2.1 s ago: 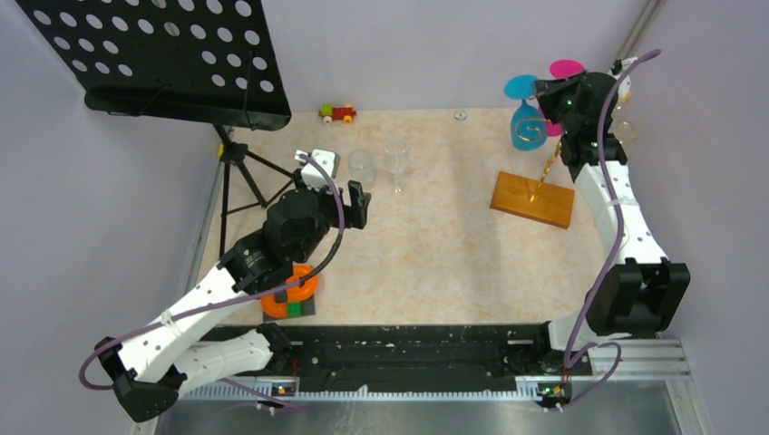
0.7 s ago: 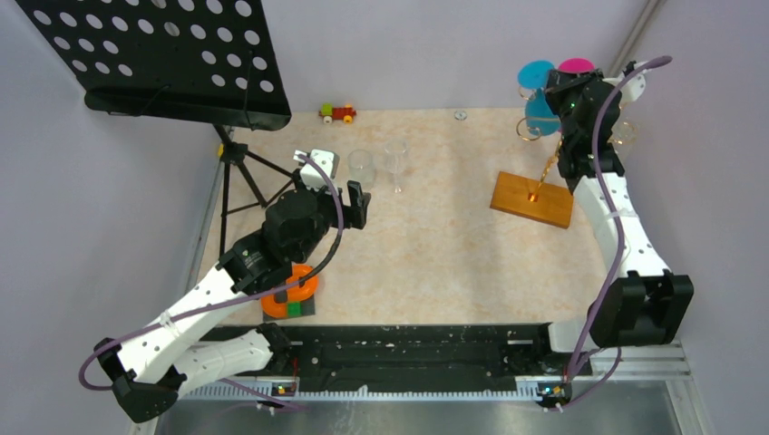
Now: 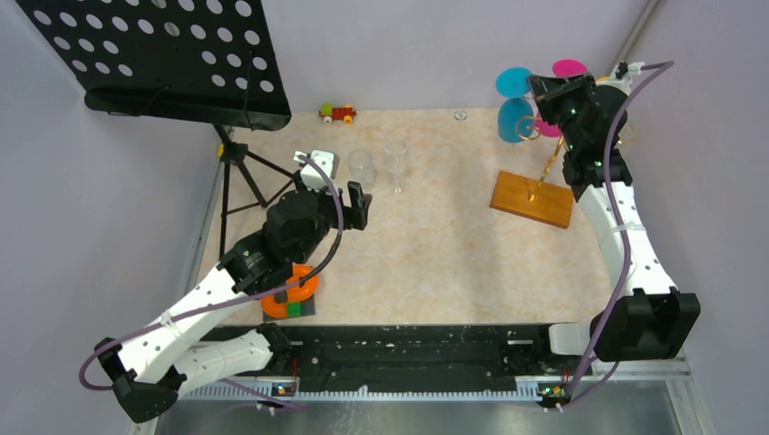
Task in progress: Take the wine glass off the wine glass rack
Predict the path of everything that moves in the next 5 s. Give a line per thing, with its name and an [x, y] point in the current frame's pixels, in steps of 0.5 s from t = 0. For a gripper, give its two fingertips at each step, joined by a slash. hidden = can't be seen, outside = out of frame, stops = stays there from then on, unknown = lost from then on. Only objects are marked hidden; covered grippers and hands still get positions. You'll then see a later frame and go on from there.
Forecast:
blue wine glass: [515, 109] [486, 116] [474, 122] [472, 132] [466, 139] [431, 123] [423, 130] [431, 165] [432, 164] [428, 165] [431, 170]
robot's left gripper: [337, 187]/[370, 195] [344, 190]/[377, 198] [398, 174]/[421, 180] [425, 154]/[435, 151] [436, 147]/[435, 146] [422, 135]/[422, 135] [433, 134]/[433, 134] [433, 187]/[433, 187] [436, 184]/[436, 184] [430, 185]/[430, 185] [428, 175]/[434, 180]
robot's right gripper: [529, 78]/[529, 78] [505, 83]/[505, 83] [518, 92]/[518, 92] [524, 107]/[524, 107] [526, 113]/[526, 113] [514, 108]/[505, 122] [524, 139]/[537, 148] [551, 147]/[568, 157] [550, 150]/[568, 159] stops

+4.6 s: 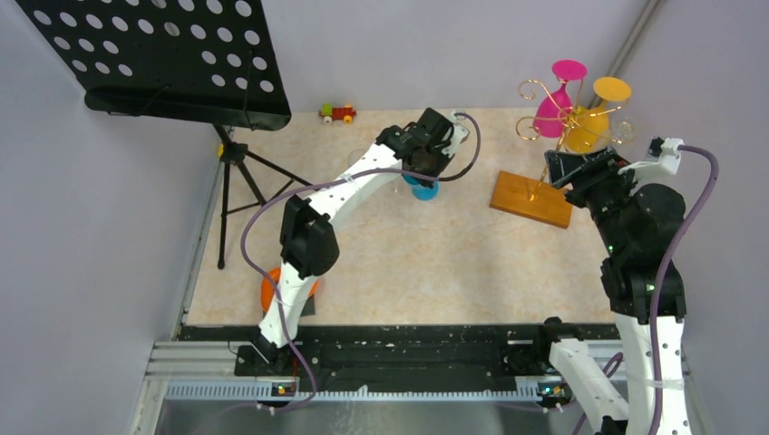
robot's left gripper: [429, 183]/[429, 183] [429, 171]/[437, 177] [430, 156]/[446, 166] [433, 163]/[442, 168] [434, 179]/[441, 182] [432, 184]/[438, 186] [433, 175]/[438, 176] [427, 191]/[432, 193] [404, 180]/[431, 191] [383, 183]/[413, 195] [372, 183]/[403, 195]
robot's right gripper: [549, 151]/[565, 160] [547, 151]/[563, 161] [540, 152]/[556, 161] [526, 155]/[542, 164] [527, 154]/[543, 162] [528, 155]/[544, 163] [528, 157]/[544, 165] [529, 142]/[545, 149] [573, 73]/[595, 88] [633, 120]/[652, 143] [627, 140]/[632, 153]

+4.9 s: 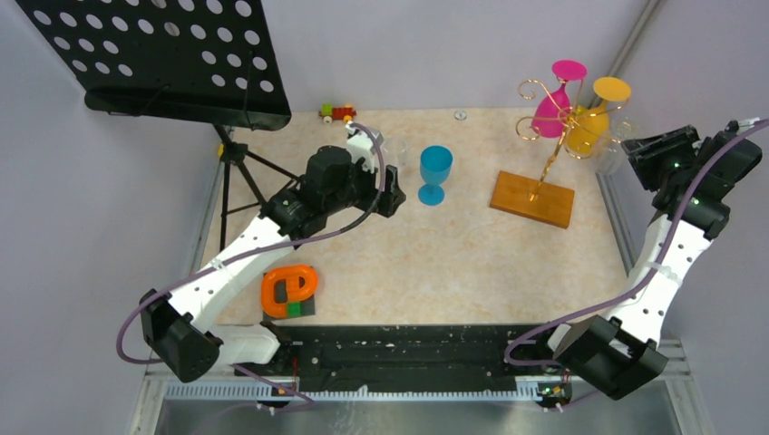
clear wine glass: [612, 148] [612, 148] [612, 148] [612, 148] [612, 148] [613, 148] [615, 147] [619, 152] [613, 152] [610, 159] [611, 167]
yellow wine glass: [594, 120] [594, 120] [594, 120] [594, 120] [594, 120] [594, 120] [594, 120] [597, 124] [599, 129] stops
robot's right gripper: [626, 142]/[631, 155] [631, 123]/[638, 140] [634, 128]/[637, 135] [637, 128]/[638, 130] [635, 123]/[635, 123] [631, 124]/[631, 127] [627, 125]/[627, 125] [634, 130]/[634, 130] [626, 130]/[626, 130] [623, 136]/[623, 136] [627, 147]/[627, 147]

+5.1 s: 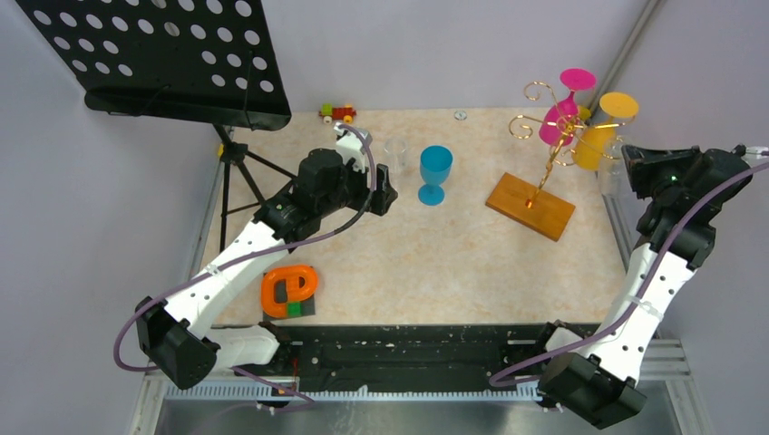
clear wine glass: [612, 168] [603, 165] [604, 153] [622, 147] [656, 141] [638, 104] [575, 97] [523, 115] [504, 122] [481, 130] [478, 133]
robot's left gripper: [364, 182]/[396, 193] [365, 182]/[396, 193] [365, 182]/[396, 193] [365, 182]/[396, 193] [365, 183]/[396, 193] [377, 180]/[406, 192] [420, 146]/[440, 155] [460, 127]/[459, 129] [464, 129]/[458, 121] [469, 131]/[460, 124] [458, 133]/[454, 130]
robot's right gripper: [626, 148]/[626, 148] [615, 147]/[615, 147] [612, 133]/[612, 133] [633, 125]/[633, 125] [669, 125]/[669, 125] [658, 91]/[658, 91] [601, 85]/[601, 85] [539, 114]/[539, 114] [537, 112]/[537, 112] [516, 119]/[516, 119] [517, 124]/[517, 124]

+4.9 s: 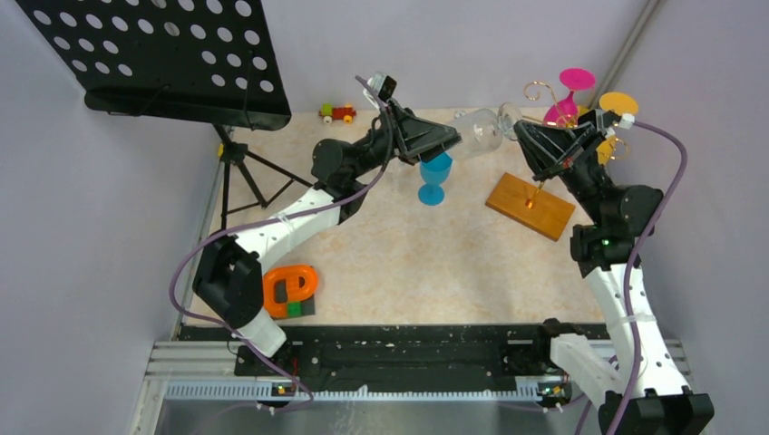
clear wine glass: [479, 132] [474, 136] [453, 146] [410, 165] [368, 183] [359, 191] [353, 199] stops
robot's left gripper: [460, 134]/[454, 130] [450, 130]/[450, 130] [444, 139]/[444, 139] [415, 178]/[416, 178] [371, 205]/[371, 205] [361, 207]/[361, 207] [360, 204]/[366, 205] [358, 178]/[378, 184] [377, 160]/[401, 171] [382, 167]/[404, 179] [382, 169]/[403, 183]
robot's right gripper: [516, 123]/[516, 123] [518, 121]/[510, 127] [526, 113]/[518, 132] [541, 115]/[542, 132] [536, 118]/[540, 135] [538, 121]/[544, 138] [536, 120]/[542, 137] [545, 99]/[561, 114] [620, 58]/[642, 74] [649, 100]/[658, 120] [630, 107]/[632, 117]

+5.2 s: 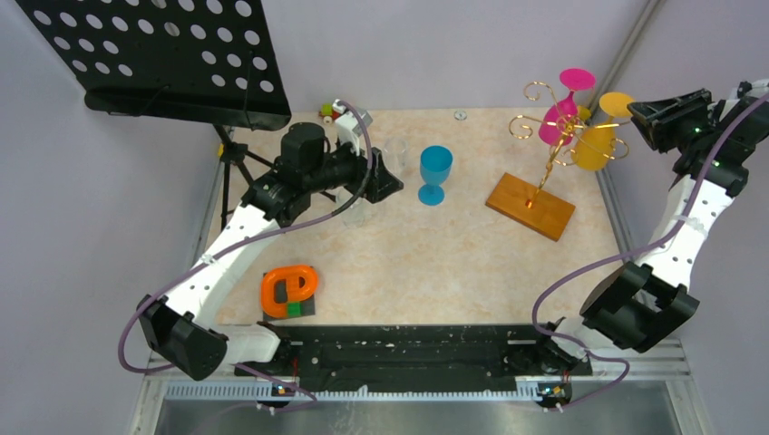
yellow wine glass: [601, 135] [600, 134] [604, 135] [607, 133] [611, 136] [612, 137] [600, 126] [604, 106] [616, 66] [586, 45] [542, 48]
robot's left gripper: [381, 170]/[403, 183] [381, 169]/[402, 182] [379, 168]/[401, 181] [378, 168]/[400, 181] [377, 168]/[399, 181] [376, 168]/[399, 182] [376, 168]/[399, 181] [376, 168]/[399, 181] [377, 169]/[399, 182] [384, 166]/[405, 179] [393, 153]/[411, 164]
robot's right gripper: [630, 106]/[632, 115] [627, 105]/[629, 114] [623, 99]/[624, 107] [626, 105]/[626, 105] [640, 105]/[640, 105] [636, 109]/[636, 109] [609, 100]/[609, 100] [621, 81]/[621, 81] [634, 44]/[634, 44] [630, 20]/[630, 20] [561, 49]/[561, 49]

